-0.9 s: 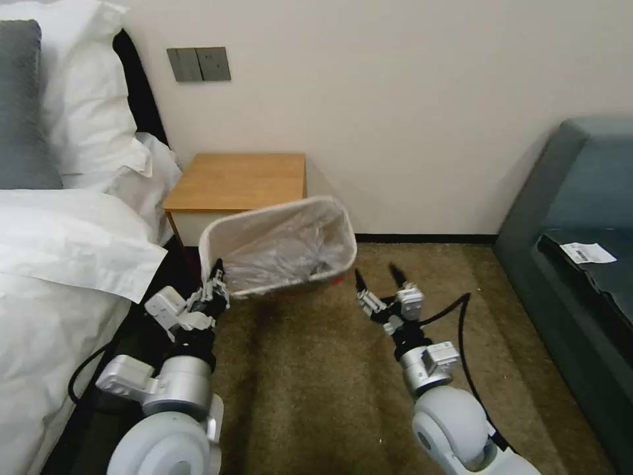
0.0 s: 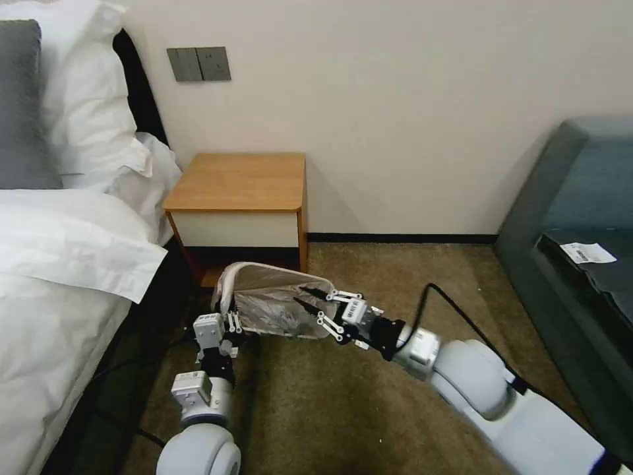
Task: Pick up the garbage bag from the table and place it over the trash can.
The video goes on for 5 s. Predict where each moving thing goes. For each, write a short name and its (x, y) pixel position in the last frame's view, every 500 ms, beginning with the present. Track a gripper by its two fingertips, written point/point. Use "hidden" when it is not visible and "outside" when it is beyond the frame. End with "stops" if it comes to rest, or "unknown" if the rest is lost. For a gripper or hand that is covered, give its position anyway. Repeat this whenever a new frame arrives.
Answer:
rectangular trash can: (273, 301) (282, 298) (289, 299) (296, 302) (301, 312) (307, 322) (312, 332) (314, 346) (315, 353) (316, 346) (318, 338)
translucent garbage bag: (274, 301) (285, 298) (295, 300) (304, 303) (307, 311) (309, 320) (312, 329) (314, 344) (315, 351) (316, 344) (318, 336)
robot's left gripper: (226, 292)/(232, 291) (236, 288)/(242, 287) (249, 288)/(255, 288) (260, 285)/(266, 286) (259, 288)/(265, 289) (241, 299)/(247, 298) (257, 321)/(261, 319) (264, 341)/(268, 339) (261, 347)/(273, 343) (252, 348)/(283, 336) (246, 344)/(282, 331)
robot's right gripper: (302, 291)/(297, 300) (288, 303)/(288, 303) (282, 293)/(282, 293) (272, 292)/(271, 292) (273, 288)/(273, 288) (289, 297)/(289, 298) (325, 258)/(313, 270) (326, 258)/(292, 290) (324, 261)/(285, 299) stops

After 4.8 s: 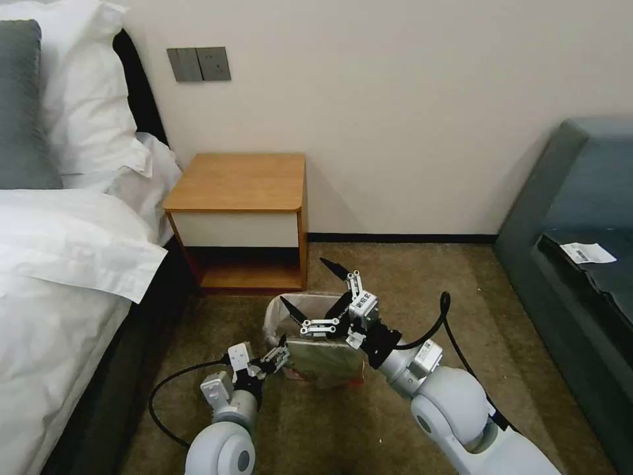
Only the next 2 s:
robot's left gripper: (250, 349)/(284, 335) (231, 316)/(270, 306) (223, 278)/(266, 281) (222, 284)/(262, 287) (222, 284)/(262, 287)
robot's right gripper: (324, 261)/(285, 298) (338, 255)/(295, 284) (380, 278)/(336, 287) (395, 282)/(351, 289) (395, 282)/(351, 288)

